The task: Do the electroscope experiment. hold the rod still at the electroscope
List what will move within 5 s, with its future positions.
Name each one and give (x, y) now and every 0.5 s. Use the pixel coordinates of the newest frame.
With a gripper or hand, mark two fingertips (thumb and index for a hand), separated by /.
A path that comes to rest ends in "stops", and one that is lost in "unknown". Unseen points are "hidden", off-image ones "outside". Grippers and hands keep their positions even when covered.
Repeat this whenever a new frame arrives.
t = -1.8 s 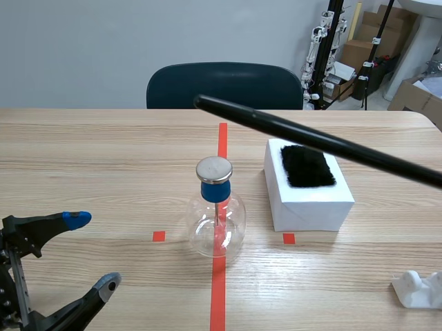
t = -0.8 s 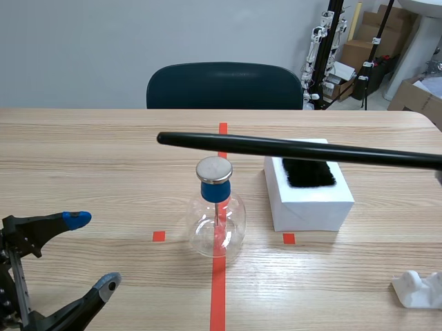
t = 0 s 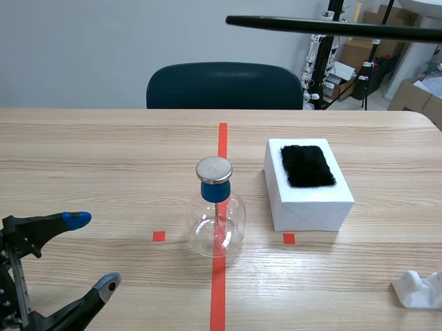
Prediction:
black rod: (356, 30) (291, 101) (305, 134) (305, 137) (305, 137) (305, 137) (305, 137) (305, 137) (306, 135) (306, 134) (313, 132)
hand on the left: outside outside outside (17, 88)/(21, 83) (75, 94)/(78, 97) (83, 97)/(86, 100) outside outside outside outside outside
hand on the right: outside outside outside outside (195, 126)/(223, 141) (204, 108)/(240, 112) outside outside outside outside outside
robot's right gripper: outside (382, 101)/(385, 91) (386, 131)/(388, 123) (386, 132)/(387, 124) (386, 133)/(387, 125) (386, 133)/(387, 125) (386, 133)/(387, 125) (386, 133)/(387, 125) (386, 133)/(387, 125) (386, 133)/(387, 125) (398, 122)/(400, 113)

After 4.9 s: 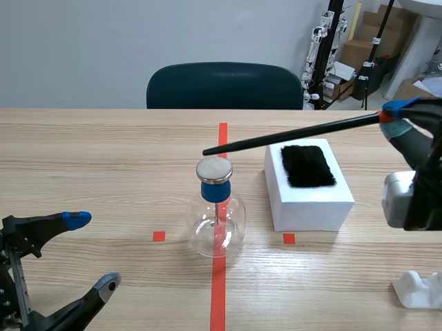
black rod: (307, 132) (338, 131) (369, 129) (358, 190) (331, 266) (320, 284) (318, 282) (318, 278) (319, 274) stops
robot's right gripper: (386, 131)/(387, 123) (441, 110)/outside outside outside outside outside outside outside stops

